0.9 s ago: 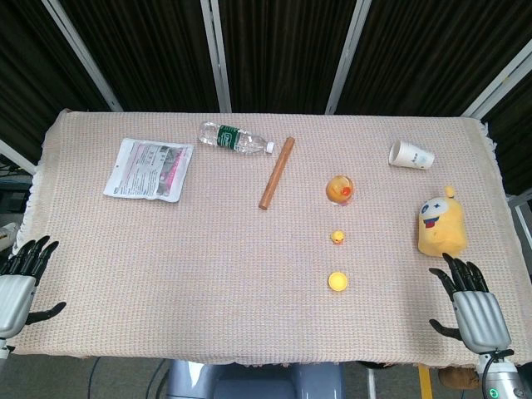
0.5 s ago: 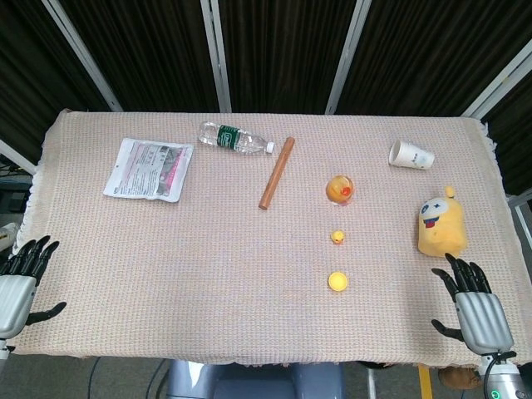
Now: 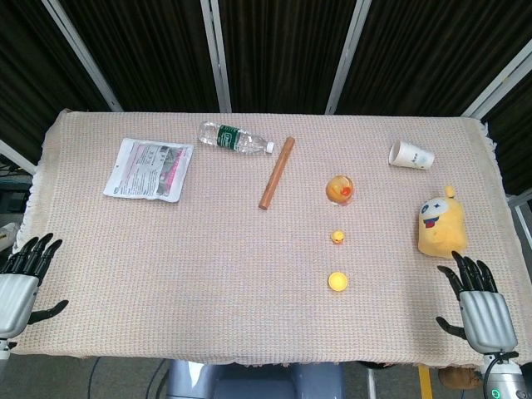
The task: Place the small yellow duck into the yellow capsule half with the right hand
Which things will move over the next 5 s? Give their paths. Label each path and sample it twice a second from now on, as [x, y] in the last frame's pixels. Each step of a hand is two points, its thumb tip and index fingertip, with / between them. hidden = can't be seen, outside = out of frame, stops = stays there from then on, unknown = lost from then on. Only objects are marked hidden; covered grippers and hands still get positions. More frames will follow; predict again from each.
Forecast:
small yellow duck: [338, 237] [338, 237] [338, 237] [338, 237] [338, 237] [337, 237] [335, 238] [343, 238] [361, 257] [357, 273] [344, 280]
left robot hand: [68, 301]/[61, 240] [71, 299]/[65, 239] [75, 298]/[68, 238] [77, 300]/[72, 240] [79, 302]/[76, 242] [81, 303]/[78, 243] [82, 303]/[80, 243] stops
right robot hand: [436, 318]/[438, 266] [407, 290]/[412, 240] [348, 268]/[347, 225] [338, 257]/[335, 224] [340, 249]/[338, 223] [340, 245]/[340, 227] [338, 246]/[338, 231] [347, 245]/[347, 231] [364, 265]/[365, 249] [361, 282]/[362, 266] [347, 288]/[347, 273]

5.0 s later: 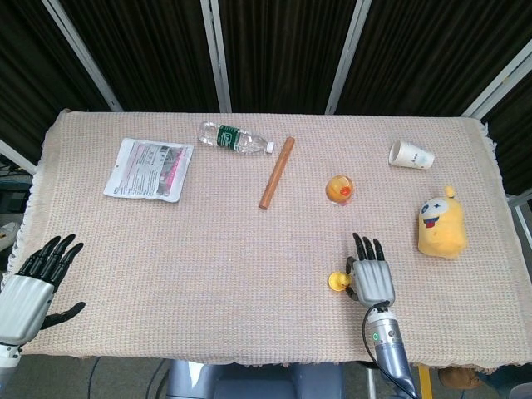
small yellow duck: [344, 280] [346, 280] [344, 280] [338, 281] stops
right robot hand: [347, 288]/[347, 273] [349, 288]/[349, 273] [347, 288]/[347, 273] [341, 289]/[341, 273] [337, 287]/[337, 272] [338, 287]/[338, 272] [336, 289]/[336, 274] [336, 288]/[335, 272] [341, 286]/[338, 268] [347, 288]/[343, 260] [393, 283]/[387, 225]

